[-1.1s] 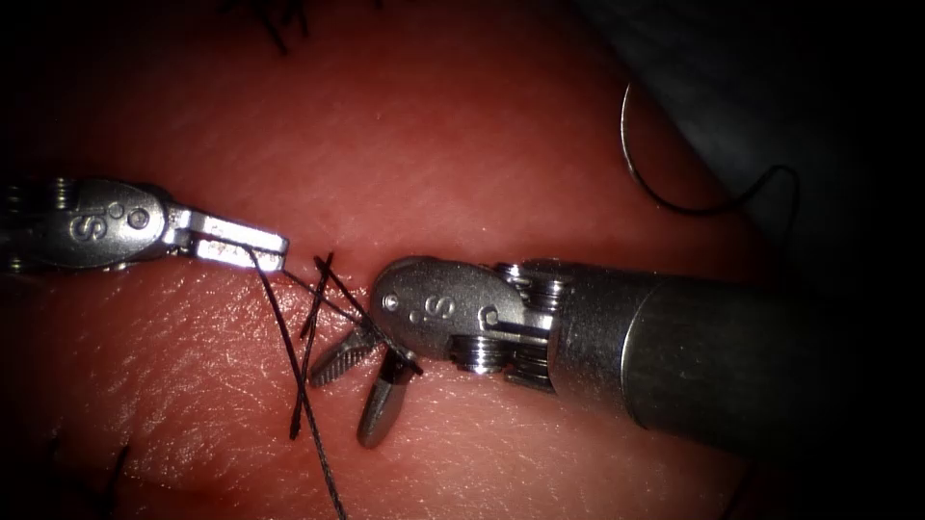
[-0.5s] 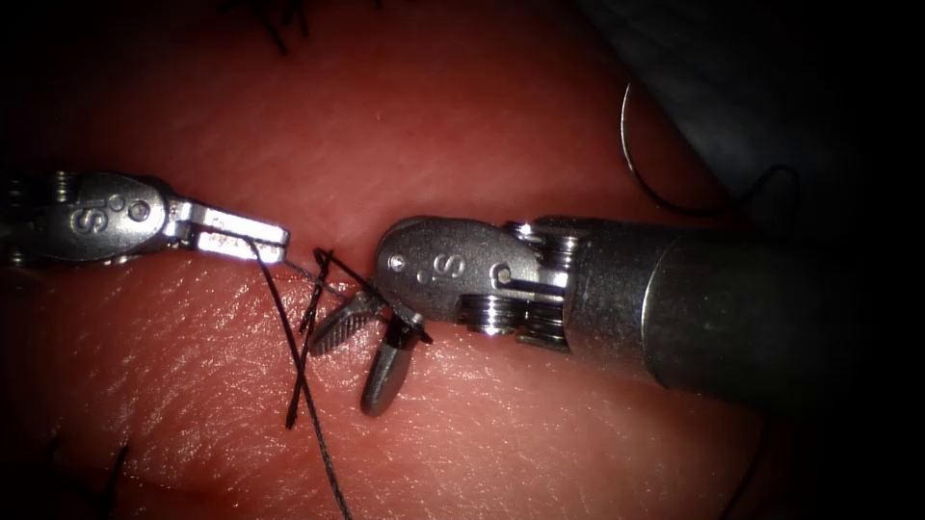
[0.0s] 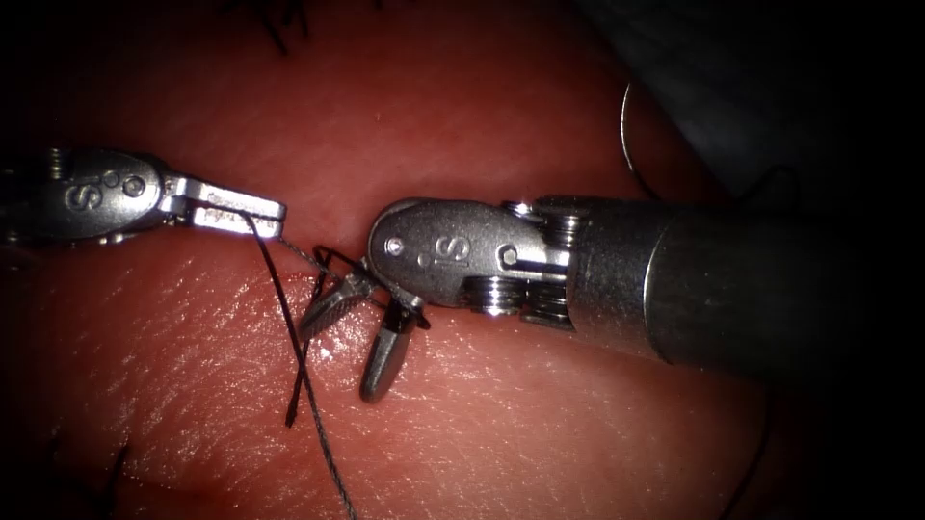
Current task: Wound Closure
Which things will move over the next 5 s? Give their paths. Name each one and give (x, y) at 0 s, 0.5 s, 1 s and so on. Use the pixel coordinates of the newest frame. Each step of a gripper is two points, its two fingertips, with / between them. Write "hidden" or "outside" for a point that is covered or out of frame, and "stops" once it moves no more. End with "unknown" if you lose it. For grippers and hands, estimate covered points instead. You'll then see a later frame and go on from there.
black suture thread: (311, 324) (306, 325) (298, 335) (296, 338) (295, 339) (292, 333) (287, 314) (285, 324) (300, 335) stops
left gripper: (285, 208)/(280, 233) (273, 196)/(269, 221) (261, 204)/(257, 227) (258, 209)/(253, 232) (256, 213)/(252, 236) (253, 246)/(248, 271) (238, 327)/(233, 352) (230, 423)/(224, 448) outside outside outside
right gripper: (299, 335)/(369, 399) (275, 345)/(351, 406) (252, 377)/(332, 434) (256, 397)/(309, 433) (267, 414)/(285, 426) (275, 392)/(287, 399) (296, 335)/(310, 345) (309, 300)/(322, 309) (320, 279)/(332, 287) (321, 262)/(333, 271) (310, 248)/(321, 259)

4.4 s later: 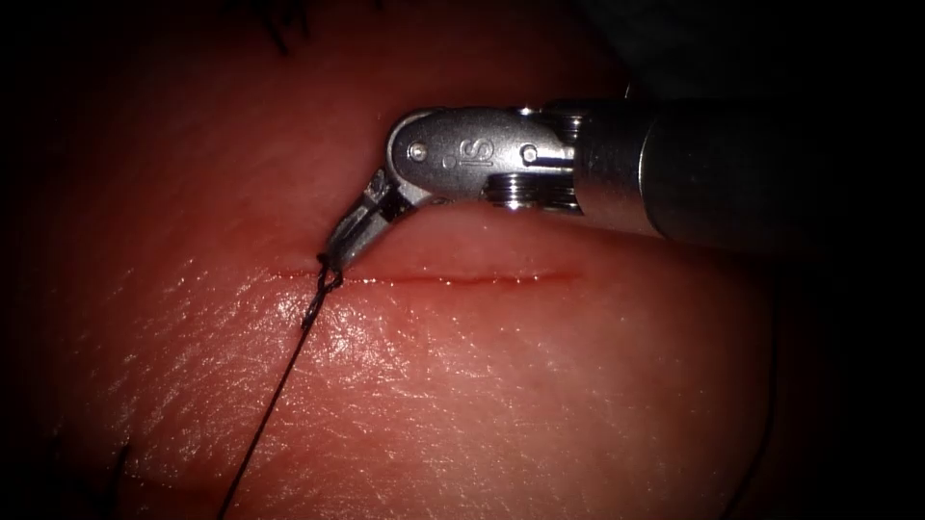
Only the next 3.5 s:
right gripper: (324, 264)/(335, 273) (312, 251)/(323, 261) (301, 237)/(311, 250) (318, 225)/(327, 238) (322, 221)/(331, 234) (328, 215)/(337, 228) (327, 170)/(361, 233) (320, 166)/(360, 252)

